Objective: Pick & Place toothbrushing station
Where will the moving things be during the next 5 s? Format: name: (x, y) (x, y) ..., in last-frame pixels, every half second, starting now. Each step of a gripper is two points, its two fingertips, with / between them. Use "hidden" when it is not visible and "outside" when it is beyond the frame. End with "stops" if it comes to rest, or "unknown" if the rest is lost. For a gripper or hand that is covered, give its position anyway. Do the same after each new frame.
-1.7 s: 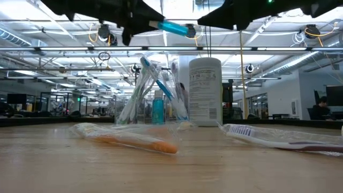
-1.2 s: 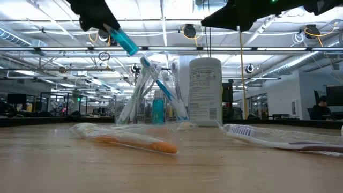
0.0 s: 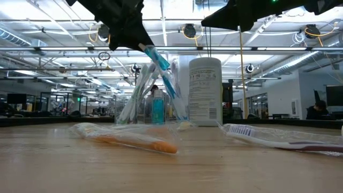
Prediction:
small blue mouthwash bottle: (154, 56) (147, 59) (139, 61) (135, 61) (135, 60) (135, 60) (136, 60) (136, 60) (136, 60) (136, 59) (139, 56)
wrapped blue toothbrush: (168, 86) (166, 87) (165, 88) (164, 89) (164, 89) (164, 89) (168, 88) (174, 87) (178, 90) stops
robot's left gripper: (150, 51)/(153, 47) (142, 62)/(145, 59) (139, 62)/(142, 60) (132, 55)/(135, 52) (133, 53)/(136, 51) (133, 53)/(136, 51) (133, 53)/(136, 51) (133, 53)/(136, 51) (133, 53)/(136, 51) (133, 53)/(136, 51) (134, 51)/(136, 48)
robot's right gripper: (203, 23)/(207, 20) (203, 23)/(207, 20) (191, 23)/(193, 25) (159, 60)/(164, 61) (153, 80)/(158, 80) (156, 82)/(158, 82) (160, 75)/(160, 75) (170, 73)/(170, 73) (177, 83)/(179, 83) (175, 79)/(181, 80) (181, 52)/(188, 53)

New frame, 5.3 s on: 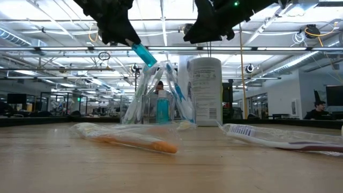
small blue mouthwash bottle: (141, 53) (151, 69) (152, 88) (151, 102) (151, 103) (155, 105) (158, 107) stops
robot's left gripper: (138, 47)/(140, 44) (149, 60)/(150, 59) (152, 79)/(151, 79) (151, 92)/(150, 92) (151, 95)/(150, 96) (153, 90)/(152, 93) (147, 63)/(146, 62) (136, 44)/(135, 41) (132, 64)/(129, 61) (128, 65)/(123, 62) (131, 33)/(127, 26)
robot's right gripper: (187, 39)/(193, 42) (189, 48)/(195, 49) (191, 51)/(197, 52) (191, 51)/(196, 51) (191, 51)/(196, 51) (191, 51)/(196, 51) (194, 55)/(198, 55) (192, 61)/(198, 63) (189, 56)/(194, 61) (187, 51)/(190, 60) (190, 32)/(191, 45)

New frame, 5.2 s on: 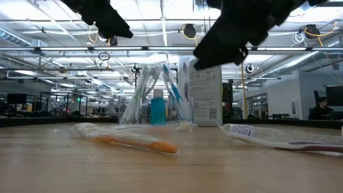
wrapped purple toothbrush: (287, 140) (292, 142) (265, 123) (237, 104) (206, 74) (183, 51) (183, 78) (182, 90) (181, 90) (174, 90) (170, 90)
robot's left gripper: (132, 36)/(128, 29) (133, 39)/(129, 32) (132, 39)/(129, 33) (132, 40)/(129, 34) (131, 41)/(128, 35) (131, 41)/(128, 35) (131, 41)/(128, 35) (131, 41)/(127, 35) (131, 41)/(128, 35) (130, 42)/(127, 35) (125, 39)/(121, 32)
robot's right gripper: (196, 50)/(197, 63) (268, 131)/(262, 136) (278, 150)/(271, 150) (244, 134)/(244, 135) (175, 54)/(175, 54) (175, 7)/(175, 7) (179, 59)/(179, 59) (178, 76)/(178, 76) (177, 75)/(178, 75) (177, 54)/(183, 57) (190, 26)/(194, 31)

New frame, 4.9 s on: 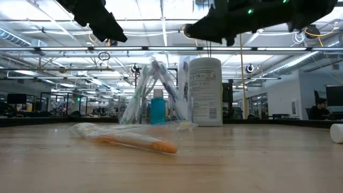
robot's left gripper: (126, 40)/(122, 33) (120, 45)/(113, 36) (102, 91)/(91, 85) (97, 107)/(96, 95) (83, 127)/(98, 117) (84, 124)/(99, 113) (43, 113)/(63, 95) (37, 142)/(58, 133) (75, 139)/(90, 133) (108, 131)/(121, 124) (120, 126)/(134, 117)
robot's right gripper: (188, 32)/(192, 36) (192, 19)/(195, 24) (191, 21)/(194, 26) (191, 16)/(194, 22) (191, 11)/(194, 17) (191, 9)/(194, 15) (191, 9)/(194, 15) (191, 10)/(194, 16) (191, 10)/(194, 16) (191, 11)/(194, 16) (191, 14)/(194, 20)

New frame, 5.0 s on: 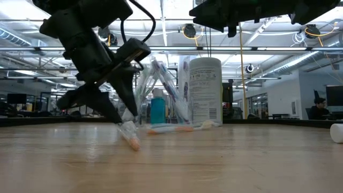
wrapped orange toothbrush: (129, 135) (119, 134) (109, 132) (100, 122) (112, 79) (127, 61) (136, 73) (136, 89) (135, 96) stops
robot's left gripper: (120, 126)/(134, 117) (118, 133)/(132, 125) (117, 134)/(125, 130) (127, 125)/(127, 125) (139, 63)/(139, 63) (139, 22)/(139, 22) (144, 40)/(144, 40) (143, 69)/(143, 69) (143, 77)/(143, 77) (143, 83)/(144, 83) (142, 84)/(144, 84)
robot's right gripper: (191, 14)/(194, 20) (191, 15)/(194, 21) (191, 15)/(194, 21) (191, 15)/(194, 22) (191, 19)/(194, 26) stops

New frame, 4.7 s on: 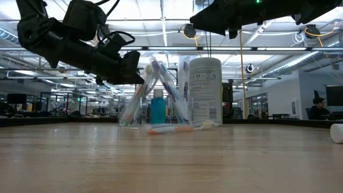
small blue mouthwash bottle: (338, 133) (338, 133) (338, 133) (338, 133) (338, 133) (337, 133) (337, 133) (333, 132) (295, 114) (218, 71) (197, 50)
robot's left gripper: (143, 84)/(143, 84) (141, 85)/(144, 84) (132, 70)/(137, 68) (130, 56)/(136, 53) (130, 58)/(136, 56) (132, 58)/(137, 55) (132, 58)/(137, 55) (132, 58)/(137, 55) (132, 58)/(138, 55) (146, 28)/(146, 20) (172, 28)/(173, 19)
robot's right gripper: (192, 20)/(195, 26) (192, 21)/(195, 26) (191, 24)/(194, 30) (190, 24)/(189, 34) (251, 38)/(241, 54) outside/(325, 90) outside outside (286, 93)/(274, 94) (204, 58)/(204, 58) (193, 44)/(194, 43)

